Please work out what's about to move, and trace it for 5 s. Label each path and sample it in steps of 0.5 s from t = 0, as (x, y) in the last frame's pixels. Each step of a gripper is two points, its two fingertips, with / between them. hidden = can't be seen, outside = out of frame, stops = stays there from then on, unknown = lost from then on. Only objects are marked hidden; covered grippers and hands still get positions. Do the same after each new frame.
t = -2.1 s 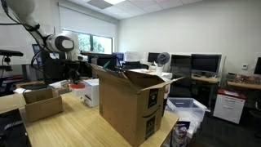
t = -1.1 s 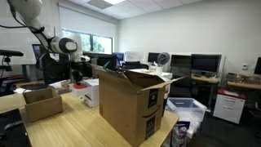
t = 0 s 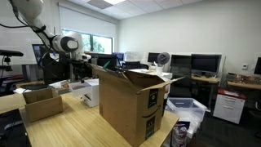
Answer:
gripper: (82, 83)/(77, 80) (81, 80)/(75, 77) (79, 80)/(72, 78) (81, 84)/(73, 82) (82, 86)/(74, 85) (83, 87)/(75, 87) (84, 89)/(76, 88) (87, 90)/(79, 89) stops

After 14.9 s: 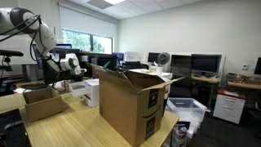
orange tape roll: (79, 88) (81, 89) (83, 89) stops
small white drawer unit: (88, 93) (90, 94) (93, 95) stops
gripper: (86, 91)/(79, 91) (99, 90)/(93, 90) (111, 88)/(103, 88) (102, 84)/(93, 83) (98, 87)/(89, 86) (95, 89)/(86, 88) (92, 91)/(83, 90) (92, 93)/(83, 92) (92, 95)/(84, 94) (89, 95)/(86, 94) (88, 94)/(87, 94)

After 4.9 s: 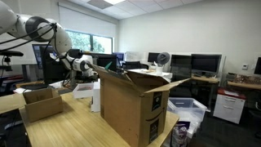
green marker: hidden hidden hidden hidden hidden hidden hidden (96, 77) (94, 78) (91, 80) (88, 82)
gripper: (88, 94)/(87, 94) (88, 94)/(87, 93) (91, 90)/(90, 90) (94, 85)/(93, 85) (99, 81)/(98, 81) (103, 77)/(102, 77) (104, 74)/(103, 73) (101, 73)/(100, 73) (97, 73)/(96, 73) (95, 75)/(94, 75) (93, 79)/(92, 79)

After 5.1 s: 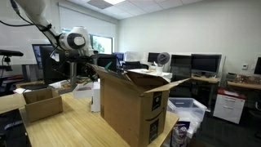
green marker: (88, 82) (88, 84) (88, 85) (88, 87) stops
gripper: (93, 80)/(92, 80) (93, 81)/(92, 81) (92, 83)/(91, 83) (91, 85)/(89, 85) (92, 85)/(86, 86) (92, 85)/(83, 85) (90, 83)/(81, 82) (84, 83)/(77, 82) (75, 82)/(71, 81) (70, 84)/(68, 82) (71, 85)/(68, 84)

